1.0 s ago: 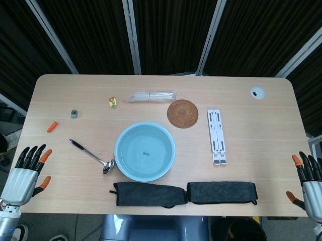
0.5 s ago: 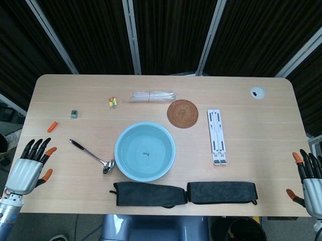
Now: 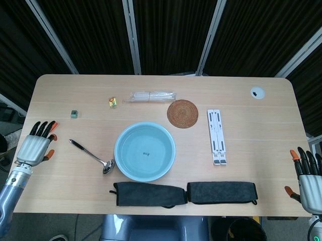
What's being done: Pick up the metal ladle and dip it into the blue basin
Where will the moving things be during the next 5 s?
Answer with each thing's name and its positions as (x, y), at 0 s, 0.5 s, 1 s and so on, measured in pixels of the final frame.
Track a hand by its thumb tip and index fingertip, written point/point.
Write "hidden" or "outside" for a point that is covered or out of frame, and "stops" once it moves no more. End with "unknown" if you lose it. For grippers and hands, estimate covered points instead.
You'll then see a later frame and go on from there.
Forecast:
metal ladle with black handle: (93, 156) (93, 156) (93, 156) (94, 156) (94, 156) (94, 156) (94, 155) (93, 156) (90, 160) (85, 169) (88, 180)
left robot hand: (53, 151)/(55, 139) (70, 152)/(73, 142) (90, 156)/(93, 145) (93, 161)/(95, 152) (85, 157)/(88, 149) (84, 154)/(87, 147) (88, 155)/(90, 149) (87, 154)/(88, 151) (85, 160)/(85, 156) (80, 170)/(81, 165) (83, 179)/(84, 175)
right robot hand: (286, 187)/(292, 151) (290, 187)/(297, 150) (295, 186)/(305, 149) (297, 186)/(308, 149) (295, 185)/(305, 148) (295, 185)/(304, 148) (296, 184)/(306, 148) (296, 184)/(306, 148) (294, 186)/(304, 149) (295, 187)/(305, 150) (295, 188)/(305, 151)

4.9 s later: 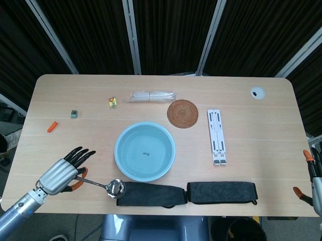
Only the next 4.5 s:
metal ladle with black handle: (88, 181) (90, 173) (95, 157) (98, 147) (108, 142) (121, 143) (124, 146) (124, 146) (122, 145) (121, 145)
left robot hand: (82, 181)/(84, 177) (85, 172)/(86, 168) (90, 156)/(91, 152) (92, 146)/(93, 142) (102, 141)/(104, 137) (116, 143)/(118, 139) (120, 146)/(122, 143) (121, 146)/(123, 143) (119, 144)/(121, 141) (118, 145)/(120, 142)
right robot hand: (294, 188)/(304, 151) (296, 189)/(307, 152) (298, 188)/(310, 151) (300, 187)/(312, 150) (300, 187)/(312, 149) (301, 188)/(314, 150) (302, 188)/(315, 150) (302, 188)/(316, 150) (301, 189)/(315, 151) (300, 190)/(312, 152)

